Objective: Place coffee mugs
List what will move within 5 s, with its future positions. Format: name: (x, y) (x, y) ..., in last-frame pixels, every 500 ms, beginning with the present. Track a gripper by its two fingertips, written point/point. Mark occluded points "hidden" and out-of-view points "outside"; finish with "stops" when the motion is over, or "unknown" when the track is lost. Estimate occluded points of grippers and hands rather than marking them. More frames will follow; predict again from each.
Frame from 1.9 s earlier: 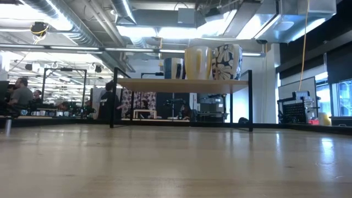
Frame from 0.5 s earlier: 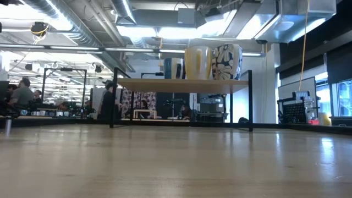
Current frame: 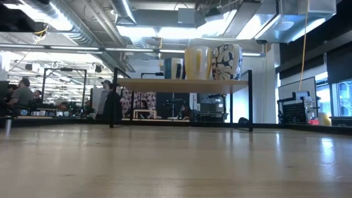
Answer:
orange and white mug: hidden (40, 79) (80, 92) (80, 95) (79, 98) stops
robot's left gripper: outside (63, 74)/(62, 74) (92, 85)/(92, 85) (89, 94)/(88, 94) (91, 52)/(86, 48) outside (11, 2)/outside outside (86, 37)/(77, 20) (95, 75)/(92, 66) (89, 100)/(86, 98)

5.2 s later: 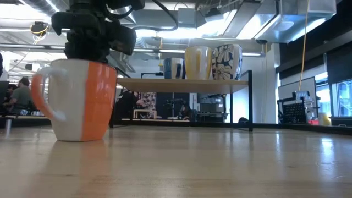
orange and white mug: (79, 100) (108, 83) (138, 67) (162, 55) (167, 58) (170, 60) (172, 62) stops
robot's left gripper: (90, 99)/(89, 98) (119, 43)/(119, 43) (144, 36)/(144, 36) (156, 55)/(157, 55) (161, 58)/(161, 58) (164, 60)/(165, 60) (165, 60)/(167, 59) (166, 57)/(170, 56) (174, 9)/(176, 4) outside outside
robot's right gripper: outside outside outside outside outside outside outside outside outside outside (188, 22)/(188, 22)

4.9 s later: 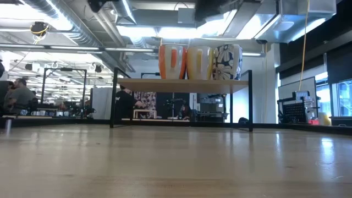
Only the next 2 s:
robot's left gripper: outside (111, 2)/outside (114, 5)/outside (123, 8)/outside (113, 32)/(108, 25)
robot's right gripper: (203, 19)/(203, 20) (183, 25)/(183, 25) (236, 22)/(236, 22) (270, 31)/(270, 31) (291, 30)/(291, 30)

